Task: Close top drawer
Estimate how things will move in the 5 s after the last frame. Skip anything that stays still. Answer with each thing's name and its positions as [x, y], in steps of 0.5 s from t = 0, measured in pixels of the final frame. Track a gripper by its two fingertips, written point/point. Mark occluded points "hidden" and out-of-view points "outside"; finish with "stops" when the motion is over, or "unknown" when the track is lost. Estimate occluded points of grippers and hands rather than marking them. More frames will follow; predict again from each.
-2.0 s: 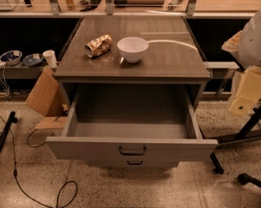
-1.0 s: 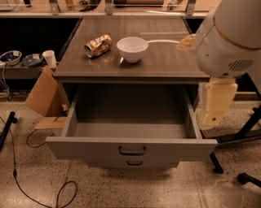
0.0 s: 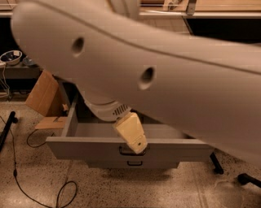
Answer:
robot gripper with yellow fingers: [141, 151]/[84, 88] [130, 163]/[67, 111] [128, 171]/[65, 124] [129, 172]/[65, 131] [130, 163]/[63, 134] [131, 154]/[62, 136] [131, 147]/[69, 147] [133, 148]/[73, 157] [133, 151]/[75, 163] [132, 154]/[76, 167] [132, 156]/[77, 169]

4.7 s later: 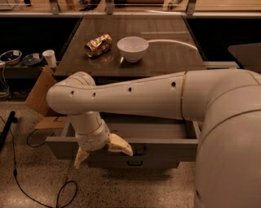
gray drawer with black handle: [132, 120] [132, 120] [132, 120] [132, 120] [132, 120] [132, 120] [132, 120] [132, 120] [132, 117] [132, 114] [132, 110]
robot gripper with yellow fingers: [132, 155]/[77, 168] [132, 156]/[77, 169] [127, 160]/[84, 169] [118, 164]/[95, 169] [108, 167]/[104, 167] [107, 166]/[104, 166] [103, 159]/[100, 160] [98, 153]/[95, 153] [94, 149]/[91, 149] [91, 144]/[87, 144] [91, 139]/[88, 139]

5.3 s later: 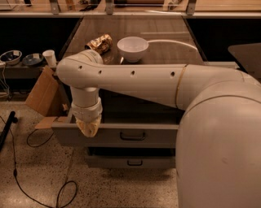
gray drawer with black handle: [132, 108] [132, 106] [132, 103] [132, 99] [132, 96] [132, 94] [132, 93] [132, 92] stops
robot gripper with yellow fingers: [92, 136]/[89, 136] [92, 134]/[89, 134] [94, 131]/[90, 131] [96, 126]/[93, 126] [99, 123]/[96, 122] [100, 119]/[98, 119] [100, 115]/[98, 115] [97, 112]/[94, 112] [93, 109]/[91, 109] [92, 108]/[90, 108] [91, 107]/[88, 107]

